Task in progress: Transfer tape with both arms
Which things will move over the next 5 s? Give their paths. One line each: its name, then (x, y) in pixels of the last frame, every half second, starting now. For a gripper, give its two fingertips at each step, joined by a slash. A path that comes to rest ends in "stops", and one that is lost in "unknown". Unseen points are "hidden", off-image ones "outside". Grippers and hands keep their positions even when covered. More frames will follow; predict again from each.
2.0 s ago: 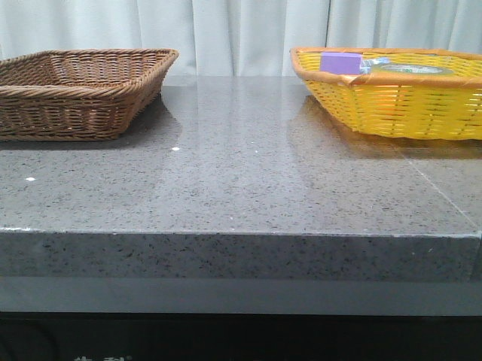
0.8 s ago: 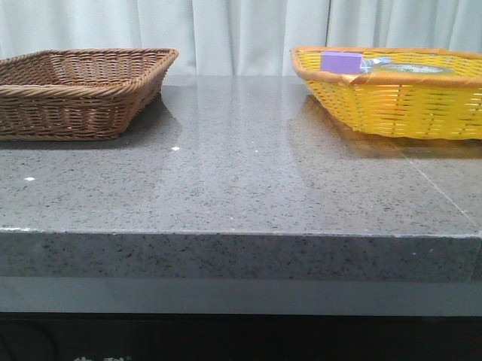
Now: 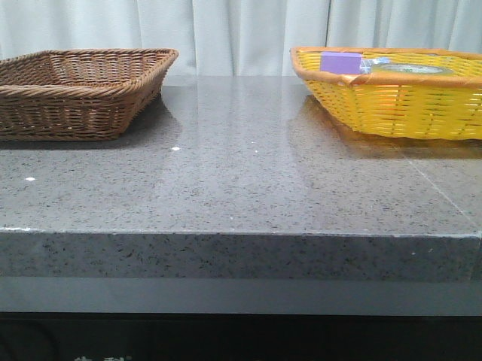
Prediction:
yellow tape roll: (413, 86) (413, 86) (413, 86) (413, 86) (413, 86) (413, 86) (413, 86) (413, 88) (419, 46) hidden (224, 35)
robot's right gripper: outside outside outside outside outside (455, 27)/outside (429, 65)/(463, 70) (426, 84)/(445, 87) (435, 38)/(452, 40) outside (240, 21)/(256, 21)

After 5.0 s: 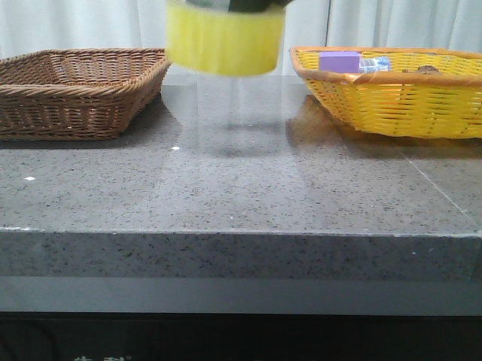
yellow tape roll: (224, 35) (225, 103) (226, 129) stops
robot's left gripper: outside outside outside outside outside outside outside outside outside (173, 32)/(186, 50) (214, 115)/(223, 133)
robot's right gripper: (239, 24)/(255, 24) (234, 87)/(247, 83) (234, 116)/(248, 111) (226, 39)/(251, 35) outside outside outside stops

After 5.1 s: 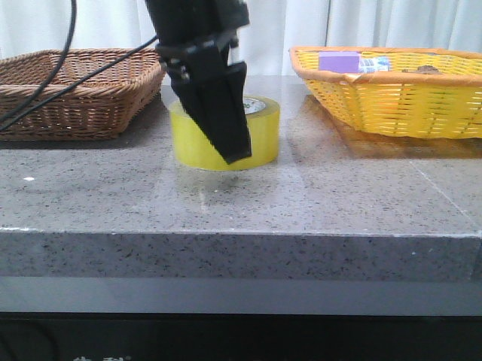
yellow tape roll: (225, 132) (221, 132) (218, 127) (210, 74) (161, 26) (57, 31) (27, 47) (44, 72) (54, 84) stops
robot's left gripper: (214, 126)/(223, 144) (222, 144)/(228, 156) (224, 146)/(227, 153) (234, 79)/(240, 85) outside outside (67, 75)/(78, 77) (75, 88)/(88, 90) (66, 69)/(94, 73) outside outside

